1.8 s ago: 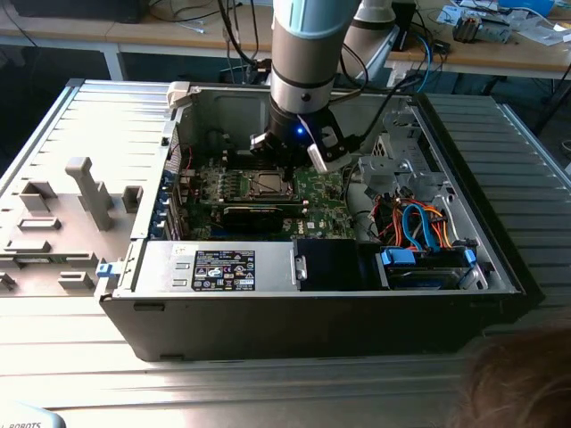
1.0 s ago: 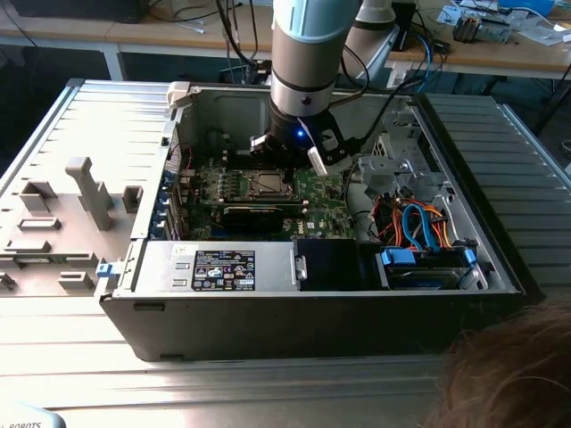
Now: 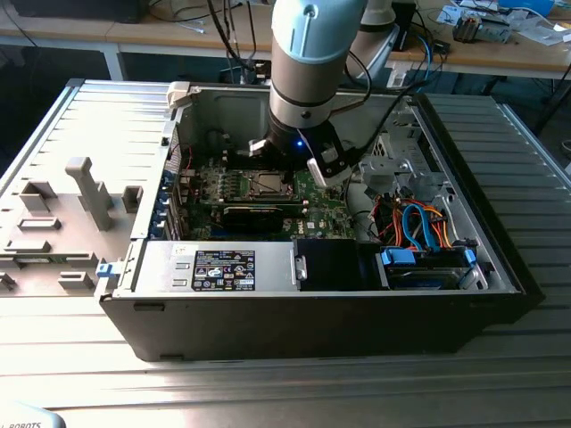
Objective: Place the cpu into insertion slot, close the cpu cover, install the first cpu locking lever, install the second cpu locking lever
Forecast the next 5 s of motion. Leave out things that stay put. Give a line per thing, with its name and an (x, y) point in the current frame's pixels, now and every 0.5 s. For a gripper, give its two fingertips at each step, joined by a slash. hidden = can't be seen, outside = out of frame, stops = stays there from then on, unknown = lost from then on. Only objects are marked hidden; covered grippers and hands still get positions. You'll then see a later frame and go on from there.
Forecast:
gripper: (287, 179)/(287, 179) (282, 183)/(281, 183) (276, 185)/(275, 185) (273, 186)/(273, 186) (273, 188)/(272, 188) (272, 189)/(271, 189) (271, 189)/(271, 189) (269, 190)/(268, 190) (264, 193)/(264, 193) (263, 191)/(263, 191) (260, 191)/(260, 191)

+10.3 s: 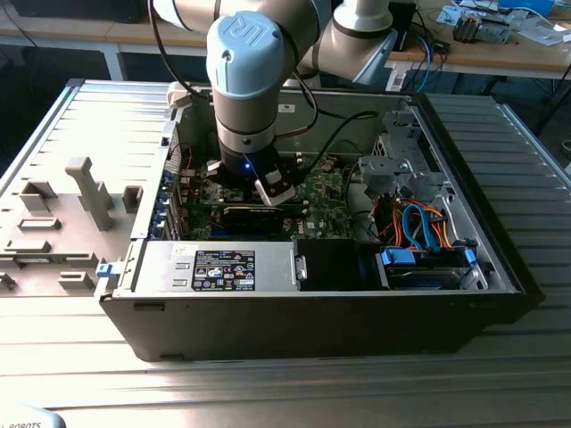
gripper: (249, 196)/(249, 196) (249, 191)/(249, 191) (250, 188)/(250, 188) (251, 184)/(251, 184) (252, 179)/(252, 179) (252, 173)/(252, 173) (256, 173)/(256, 173) (259, 173)/(259, 173) (261, 173)/(260, 173) stops

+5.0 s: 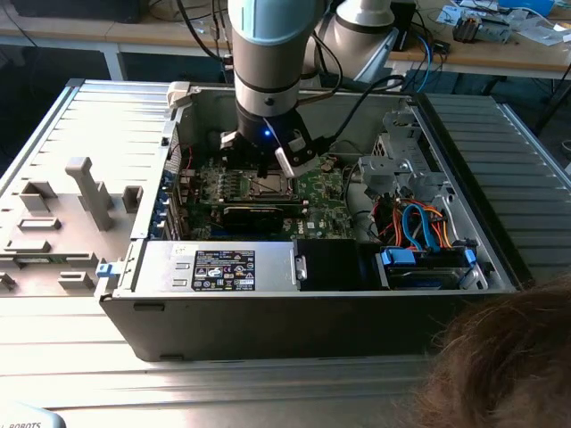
gripper: (264, 174)/(263, 174) (271, 174)/(271, 174) (271, 178)/(271, 178) (264, 180)/(264, 180) (263, 182)/(263, 182) (262, 184)/(262, 184) (262, 186)/(261, 186) (260, 188)/(260, 188) (257, 189)/(257, 189) (253, 192)/(253, 192) (247, 192)/(247, 192)

